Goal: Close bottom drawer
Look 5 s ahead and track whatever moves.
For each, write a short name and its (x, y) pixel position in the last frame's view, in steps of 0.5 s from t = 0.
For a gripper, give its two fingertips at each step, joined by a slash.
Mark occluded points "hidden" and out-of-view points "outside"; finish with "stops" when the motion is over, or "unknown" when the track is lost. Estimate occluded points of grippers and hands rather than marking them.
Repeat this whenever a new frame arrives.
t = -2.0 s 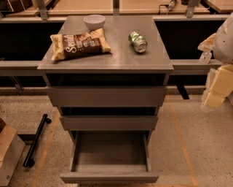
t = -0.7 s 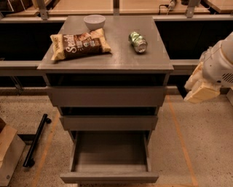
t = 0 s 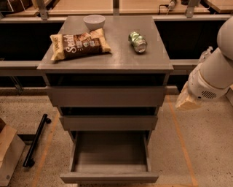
robot gripper with yellow fingers: (176, 107)/(179, 99) (171, 112)/(174, 105) (159, 128)/(162, 122) (150, 140)/(153, 135) (149, 141)/(152, 136) (143, 148)/(145, 143) (138, 153)/(141, 149) (137, 156)/(139, 152) (138, 158)/(141, 154) (139, 161)/(141, 158) (140, 165)/(142, 161)

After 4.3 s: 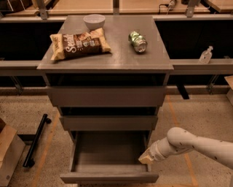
gray drawer: (110, 159) (110, 159) (110, 159) (110, 159) (110, 159) (110, 159) (110, 159) (110, 153) (110, 148) (110, 144) (110, 140)
robot gripper with yellow fingers: (139, 160)/(141, 156) (140, 164)/(142, 160) (140, 167)/(142, 164) (141, 171)/(143, 168) (141, 175)/(143, 172) (142, 179)/(143, 175) (143, 181)/(144, 178) (143, 179)/(144, 176) (142, 173)/(143, 170) (139, 166)/(141, 163) (137, 160)/(139, 158)

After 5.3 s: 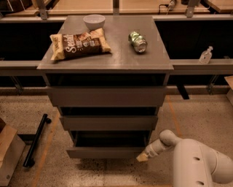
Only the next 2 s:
gray drawer: (110, 140) (110, 138) (110, 135) stops
robot gripper with yellow fingers: (137, 159)/(139, 157) (135, 159)/(137, 157) (134, 159)/(135, 157) (132, 159)/(134, 156) (131, 157)/(133, 151)

